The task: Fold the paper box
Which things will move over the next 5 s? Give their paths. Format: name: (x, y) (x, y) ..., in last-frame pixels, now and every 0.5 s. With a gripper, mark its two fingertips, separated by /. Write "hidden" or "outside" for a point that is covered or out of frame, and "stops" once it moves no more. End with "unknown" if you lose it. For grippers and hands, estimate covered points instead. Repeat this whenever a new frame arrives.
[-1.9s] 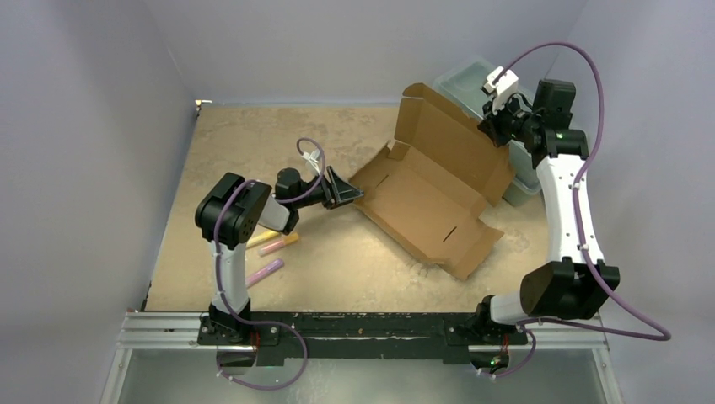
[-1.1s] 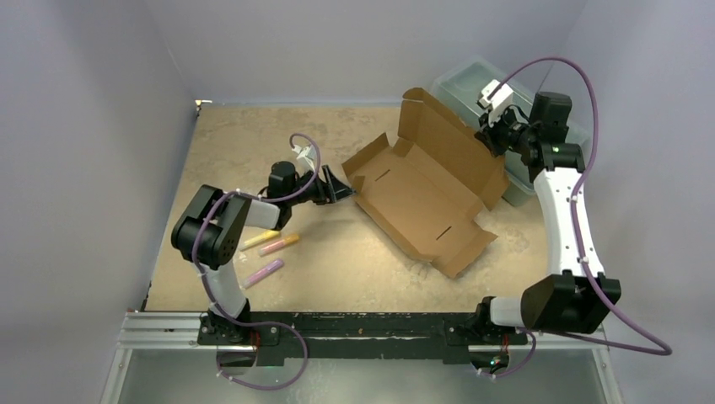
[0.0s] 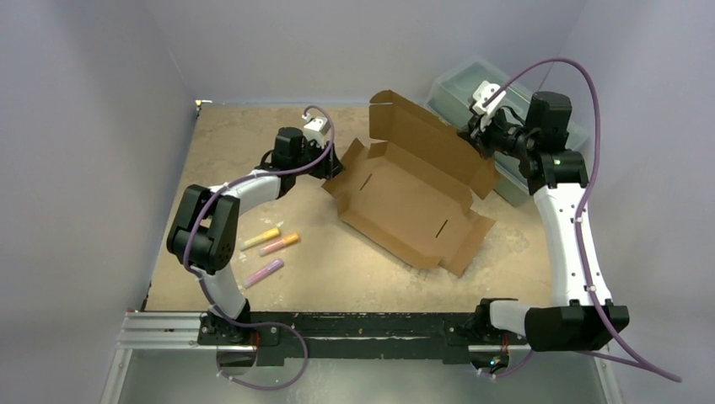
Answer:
brown cardboard box: (416, 186) (417, 190) (416, 193) (410, 199) (408, 194) (409, 182) (406, 189) (401, 192) (397, 191) (399, 195) (401, 198)
robot's left gripper: (335, 165)/(344, 168) (342, 177)/(342, 177) (345, 187)/(346, 187) (343, 184)/(343, 184) (344, 188)/(344, 189) (351, 169)/(351, 170) (342, 183)/(343, 184) (337, 196)/(337, 196) (341, 205)/(341, 206) stops
robot's right gripper: (458, 131)/(459, 130) (448, 133)/(448, 133) (440, 136)/(440, 136) (430, 152)/(431, 151) (426, 164)/(426, 163) (426, 148)/(426, 147) (418, 178)/(418, 178) (416, 187)/(416, 186) (416, 199)/(416, 199) (420, 214)/(420, 214) (420, 211)/(420, 210)

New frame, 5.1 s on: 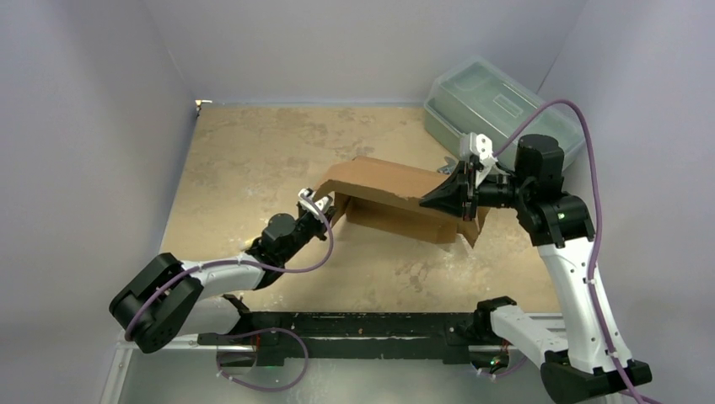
brown cardboard box: (401, 199) (403, 198) (404, 195) (405, 192) (405, 193) (404, 198) (408, 208) (407, 220) (398, 233) (389, 224) (388, 219)
robot's left gripper: (336, 207)/(337, 207) (338, 206)/(338, 206) (336, 204)/(336, 204) (339, 205)/(340, 205) (340, 205)/(341, 206) (338, 203)/(344, 208) (299, 191)/(329, 212) (319, 170)/(344, 194) (346, 170)/(348, 173) (351, 161)/(352, 162) (353, 161)/(354, 162)
robot's right gripper: (420, 200)/(420, 200) (416, 180)/(416, 180) (420, 174)/(420, 173) (426, 167)/(428, 163) (430, 164)/(431, 162) (434, 161)/(435, 161) (435, 174)/(436, 174) (436, 177)/(437, 176) (436, 179)/(436, 178) (432, 181)/(440, 158) (431, 183)/(437, 163)

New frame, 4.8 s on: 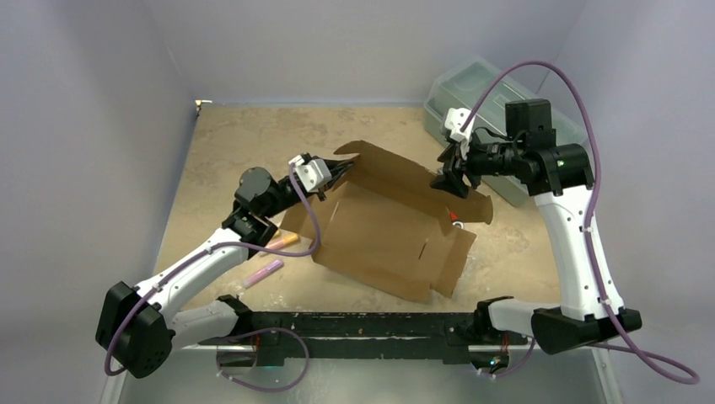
brown cardboard box: (390, 220) (385, 218) (395, 181) (404, 160) (404, 170) (404, 173) (400, 188) (397, 193) (394, 192) stops
robot's left gripper: (353, 161)/(354, 162) (352, 158)/(352, 159) (312, 143)/(337, 162) (284, 157)/(312, 164) (306, 162)/(322, 169) (317, 158)/(321, 160) (323, 178)/(324, 179) (329, 200)/(329, 201) (329, 202)/(330, 203) (329, 208)/(330, 208) (329, 212)/(342, 223)
robot's right gripper: (431, 183)/(438, 159) (433, 180)/(434, 176) (454, 143)/(454, 143) (459, 132)/(459, 131) (454, 142)/(454, 141) (451, 144)/(451, 143) (438, 162)/(438, 162) (428, 181)/(429, 180) (419, 186)/(419, 186) (414, 209)/(414, 208) (415, 205)/(415, 204)

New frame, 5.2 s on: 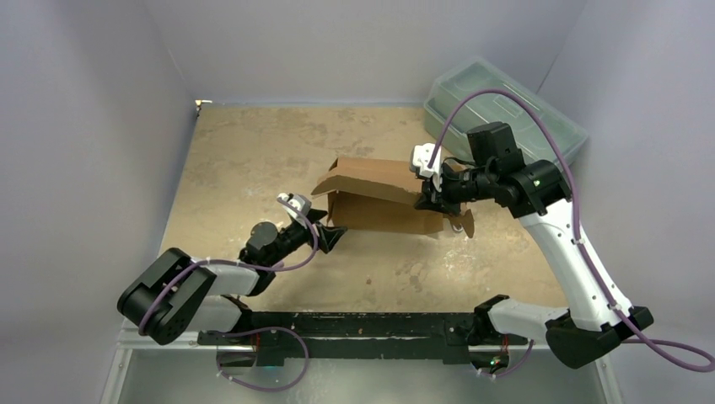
brown cardboard box: (391, 195) (391, 195) (391, 195) (391, 194) (391, 192) (391, 189) (390, 189) (388, 187) (386, 186) stops
robot's left gripper: (329, 212)/(346, 227) (305, 197)/(323, 207) (298, 205)/(323, 210) (316, 197)/(337, 207) (324, 191)/(342, 199) (325, 187)/(341, 192) (320, 183)/(345, 190) (317, 190)/(342, 196) (318, 194)/(342, 200) (327, 185)/(352, 194) (334, 179)/(353, 187)
robot's right gripper: (414, 205)/(415, 204) (414, 205)/(414, 204) (414, 205)/(414, 204) (412, 206)/(412, 205) (412, 206)/(412, 205) (410, 206)/(411, 205) (407, 201)/(407, 201) (401, 196)/(401, 196) (399, 210)/(399, 210) stops

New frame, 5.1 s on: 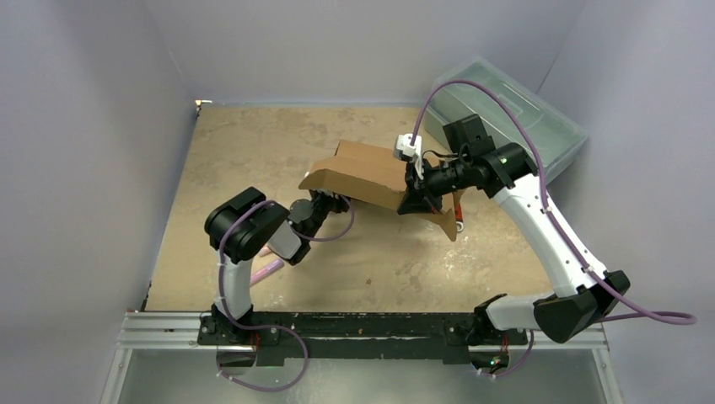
brown cardboard box: (383, 182) (384, 181) (390, 174) (393, 189) (387, 211) (389, 215) (391, 213) (394, 215) (396, 210) (397, 203) (397, 202)
robot's left gripper: (336, 178)/(353, 184) (342, 178)/(343, 179) (341, 174)/(342, 174) (334, 190)/(335, 190) (328, 214)/(329, 214) (331, 205)/(340, 208) (338, 203)/(339, 203) (336, 220)/(337, 220) stops
robot's right gripper: (397, 210)/(397, 210) (398, 211)/(398, 211) (399, 196)/(399, 196) (397, 164)/(397, 163) (389, 197)/(389, 197) (391, 196)/(392, 195) (393, 194)/(393, 194) (394, 191)/(397, 185) (406, 173)/(406, 172) (402, 162)/(405, 156) (404, 159)/(404, 159)

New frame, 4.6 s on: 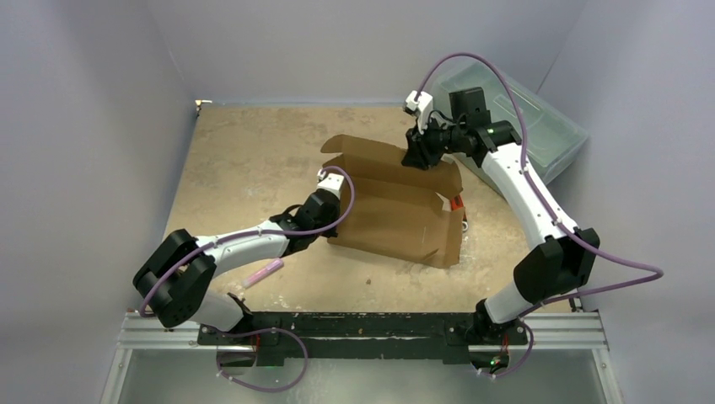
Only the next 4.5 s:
robot's left gripper: (333, 221)/(334, 222) (333, 220)/(335, 221) (333, 214)/(339, 216) (334, 208)/(346, 212) (338, 206)/(340, 207) (330, 220)/(336, 222) (331, 205)/(338, 206) (333, 215)/(334, 215) (329, 226)/(331, 227) (330, 227)/(331, 227)
robot's right gripper: (403, 161)/(408, 155) (403, 162)/(403, 161) (403, 165)/(403, 165) (402, 168)/(402, 167) (403, 170)/(403, 170) (395, 188)/(395, 187) (394, 184)/(394, 184) (401, 163)/(407, 153) (415, 147)/(431, 123) (394, 199)/(394, 192)

